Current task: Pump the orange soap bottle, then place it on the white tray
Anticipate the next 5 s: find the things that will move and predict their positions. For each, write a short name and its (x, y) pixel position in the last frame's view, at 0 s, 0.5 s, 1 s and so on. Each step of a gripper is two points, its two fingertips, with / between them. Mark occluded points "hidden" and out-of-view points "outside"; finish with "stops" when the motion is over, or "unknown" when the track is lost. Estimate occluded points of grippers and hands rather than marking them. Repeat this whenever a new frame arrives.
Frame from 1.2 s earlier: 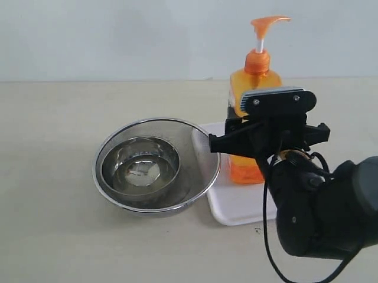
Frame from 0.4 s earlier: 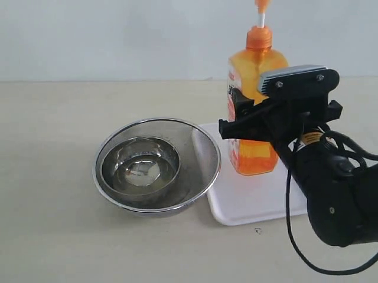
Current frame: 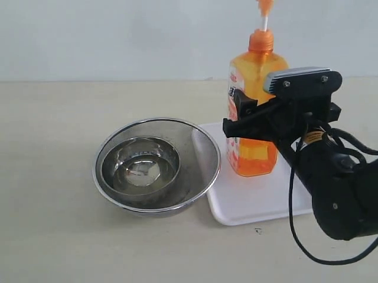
orange soap pump bottle: (256, 100) (255, 106) (252, 103) (254, 108) (255, 111) stops
robot's right gripper: (237, 91)/(274, 86) (236, 97)/(272, 91) (233, 95)/(269, 89) (224, 92)/(273, 83) (237, 108)/(287, 102) (233, 140)/(281, 132) (234, 187)/(243, 184) (228, 199)/(229, 198) (227, 203)/(228, 202) (275, 211)/(276, 211) outside

